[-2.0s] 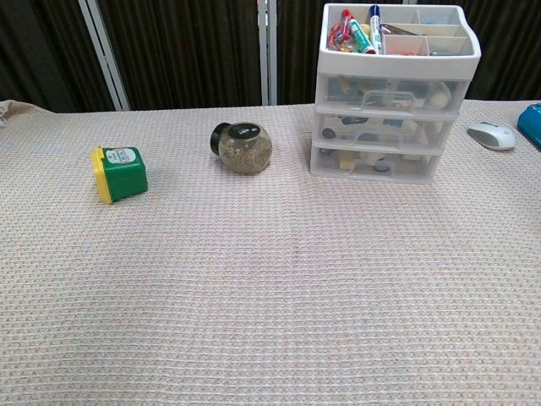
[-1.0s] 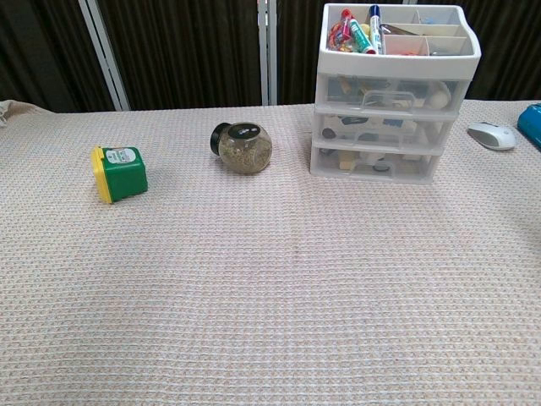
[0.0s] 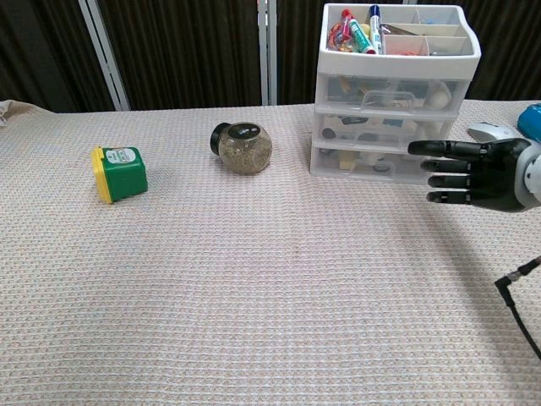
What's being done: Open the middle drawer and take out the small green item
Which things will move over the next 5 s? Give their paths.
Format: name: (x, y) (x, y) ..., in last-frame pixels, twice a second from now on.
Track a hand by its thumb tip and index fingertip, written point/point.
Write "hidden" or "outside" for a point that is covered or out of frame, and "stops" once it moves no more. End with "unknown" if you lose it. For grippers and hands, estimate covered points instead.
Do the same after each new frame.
white plastic drawer organizer: (391, 92) (391, 92) (389, 92) (387, 91) (381, 91) (376, 92) stops
clear plastic drawer: (381, 127) (381, 127) (380, 126) (378, 126) (373, 126) (368, 127) stops
small green circuit board: (354, 118) (354, 118) (353, 118) (351, 117) (347, 117) (343, 119) stops
right robot hand: (428, 150)/(409, 148) (400, 148)/(386, 141) (380, 143)/(368, 135) (369, 139)/(354, 134) (360, 138)/(344, 134) (352, 142)/(336, 139) (338, 151)/(325, 152) (342, 149)/(341, 174) (384, 136)/(388, 184) (404, 125)/(412, 177) (402, 126)/(407, 176)

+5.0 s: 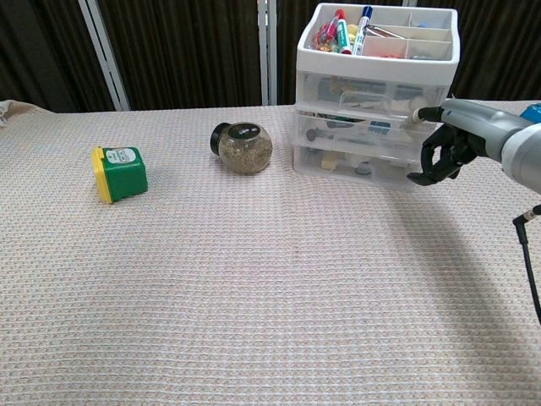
clear plastic drawer: (365, 129) (363, 133) (361, 138) (364, 146) (368, 158) stops
small green circuit board: (340, 120) (338, 122) (336, 126) (336, 134) (336, 150) stops
right robot hand: (402, 126)/(407, 176) (402, 141)/(402, 168) (399, 147)/(402, 172) (417, 154)/(423, 178) (423, 168)/(429, 187) (421, 175)/(426, 195) (387, 104)/(404, 152) (346, 82)/(351, 151) (316, 103)/(323, 159) (309, 121)/(323, 159) (310, 132)/(323, 158)

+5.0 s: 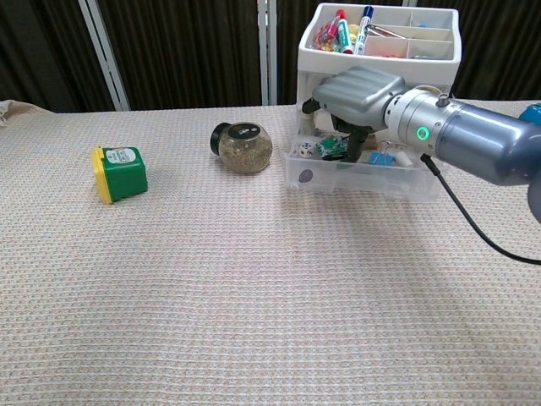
small green circuit board: (332, 147) (332, 147) (334, 148) (335, 149) (334, 147) (365, 102) (488, 62) (537, 108) hidden (539, 260) (539, 260)
right robot hand: (310, 132)/(323, 158) (311, 136)/(323, 158) (318, 140)/(324, 159) (316, 144)/(324, 160) (315, 142)/(323, 158) (341, 99)/(352, 116) (457, 60)/(475, 81) (519, 134)/(532, 153) (535, 216)/(539, 238) (522, 200)/(539, 246) outside

